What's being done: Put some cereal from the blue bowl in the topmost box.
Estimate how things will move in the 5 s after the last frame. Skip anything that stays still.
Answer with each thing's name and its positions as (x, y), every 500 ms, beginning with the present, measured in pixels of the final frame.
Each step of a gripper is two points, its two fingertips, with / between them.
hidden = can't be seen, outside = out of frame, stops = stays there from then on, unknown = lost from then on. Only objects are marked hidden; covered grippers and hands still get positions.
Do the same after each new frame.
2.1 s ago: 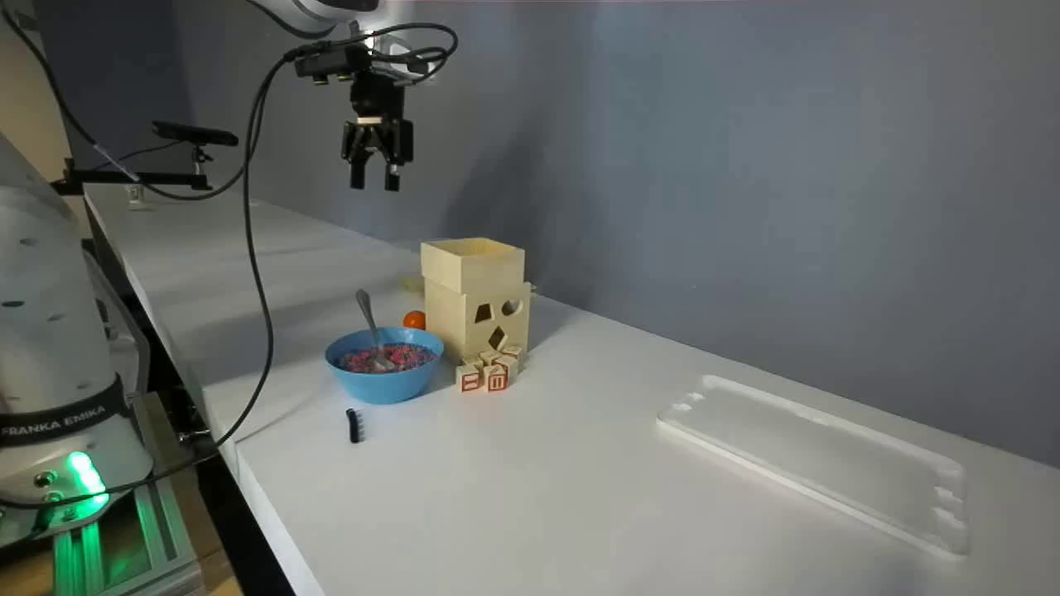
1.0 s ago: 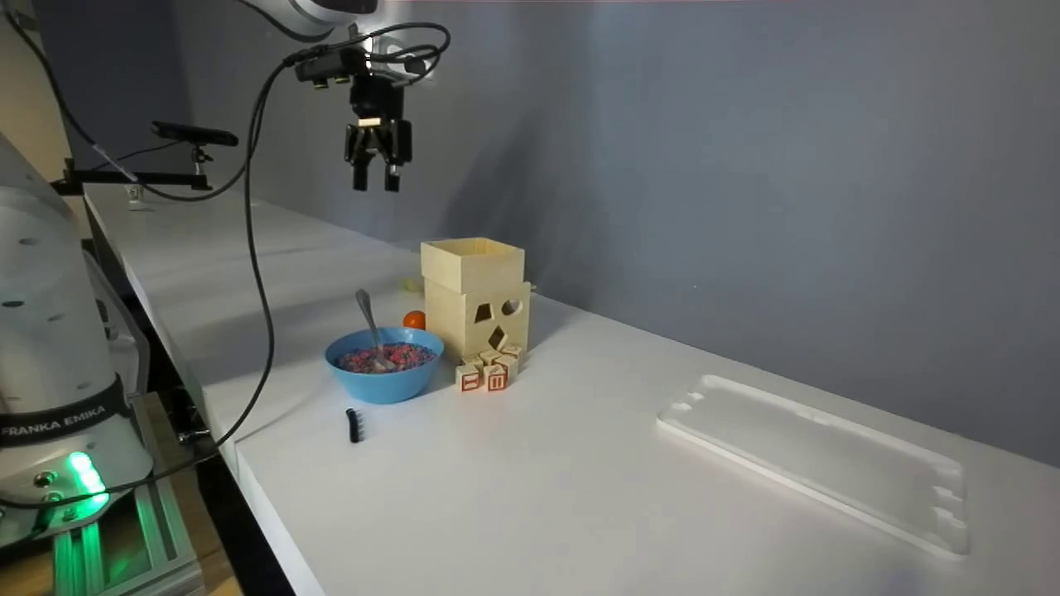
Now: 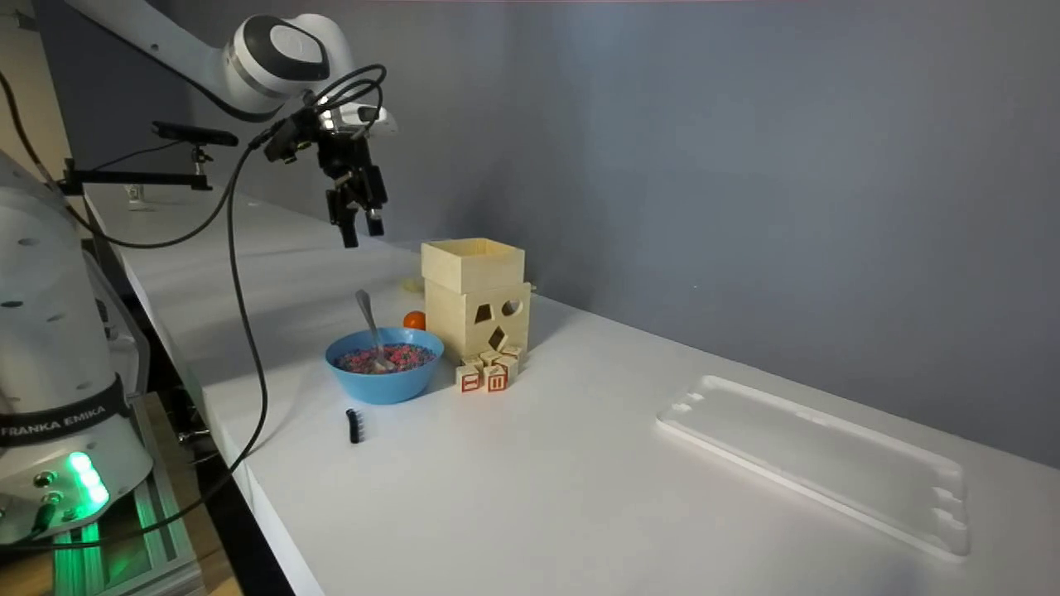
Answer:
gripper: (378, 234)/(355, 246) (371, 248)/(344, 259) (358, 266)/(336, 282) (372, 277)/(349, 294) (372, 287)/(351, 306) (372, 287)/(350, 306) (379, 281)/(359, 303) (379, 287)/(364, 306) (376, 297)/(370, 305) (371, 297)/(365, 305) (368, 299)/(367, 300)

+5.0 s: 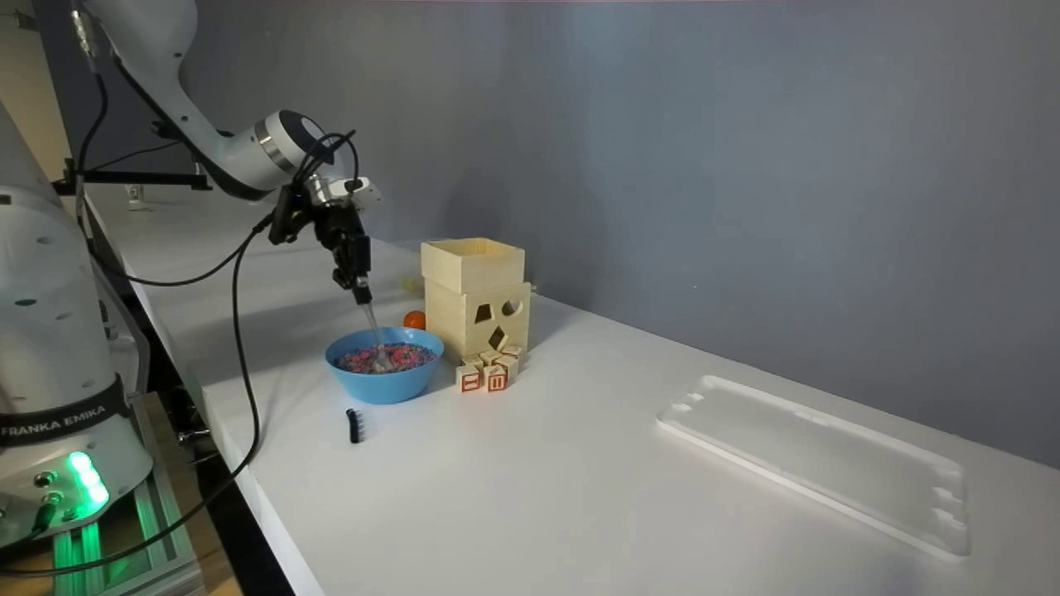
metal spoon: (376, 333) (376, 325) (375, 323) (375, 320) (374, 327) (379, 331) (378, 325) (380, 315) (385, 297) (391, 277) (398, 258)
small portion of colorful cereal: (386, 359) (386, 359) (386, 359) (386, 359) (387, 361) (392, 361) (394, 352) (398, 338) (405, 315) (413, 292) (419, 271)
gripper: (368, 299)/(367, 300) (365, 289)/(364, 291) (356, 272)/(355, 274) (362, 277)/(361, 279) (364, 292)/(363, 293) (366, 299)/(366, 301) (357, 290)/(357, 292) (354, 284)/(353, 287) (358, 268)/(358, 270) (361, 253)/(361, 255) (367, 235)/(367, 238)

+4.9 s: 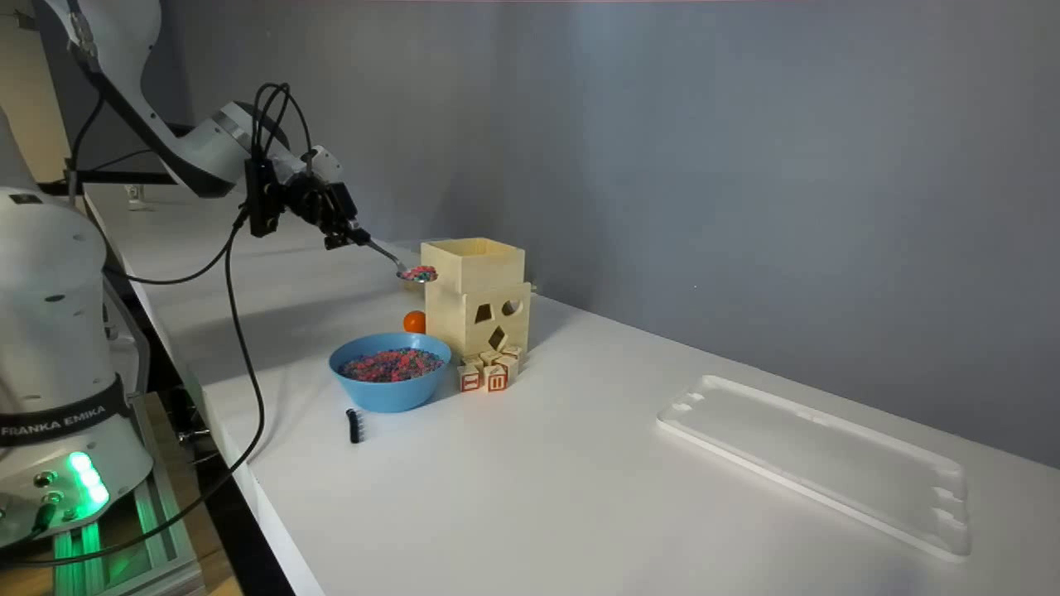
metal spoon: (397, 260) (399, 246) (403, 235) (406, 224) (407, 217) (408, 218) (409, 220) (420, 217) (437, 217) stops
small portion of colorful cereal: (419, 273) (422, 255) (425, 244) (428, 233) (429, 225) (430, 227) (431, 228) (442, 225) (460, 230) (462, 244) hidden
gripper: (366, 238)/(366, 240) (367, 225)/(367, 227) (370, 215)/(370, 217) (373, 203)/(372, 205) (374, 197)/(374, 199) (374, 197)/(374, 200) (376, 199)/(375, 202) (386, 194)/(386, 196) (406, 192)/(406, 194) (408, 196)/(407, 197) (406, 180)/(406, 181)

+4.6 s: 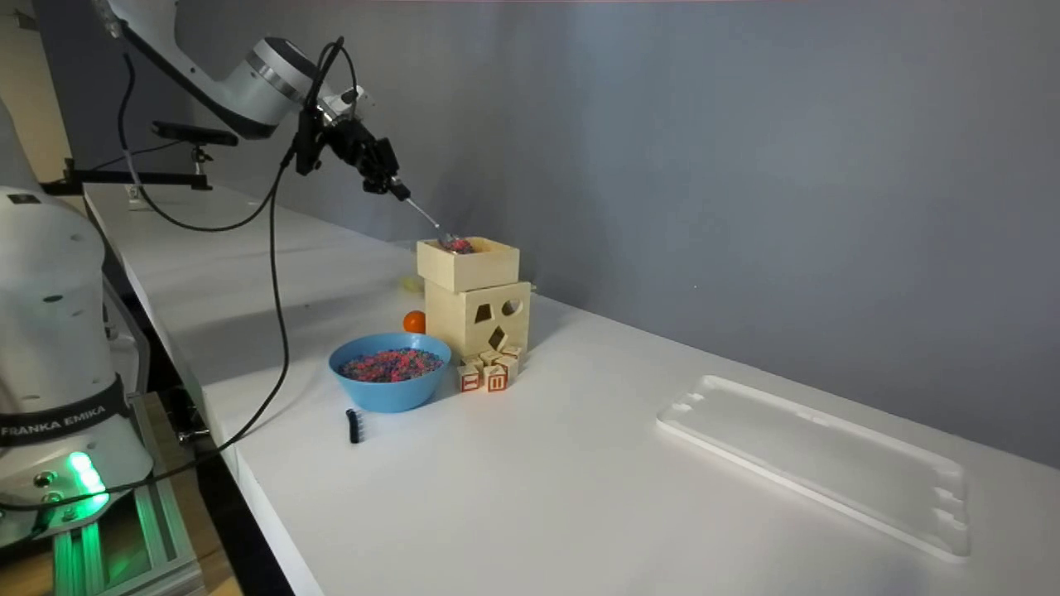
metal spoon: (439, 227) (442, 218) (445, 208) (443, 191) (439, 179) (420, 189) (383, 221) (352, 261) (353, 300) (365, 315) (374, 324)
gripper: (406, 194)/(406, 196) (407, 175)/(407, 176) (415, 170)/(414, 171) (414, 157)/(413, 158) (405, 142)/(405, 143) (382, 123)/(383, 125) (347, 145)/(347, 148) (323, 214)/(321, 216) (333, 251)/(331, 252) (348, 262)/(346, 263) (356, 274)/(355, 275)

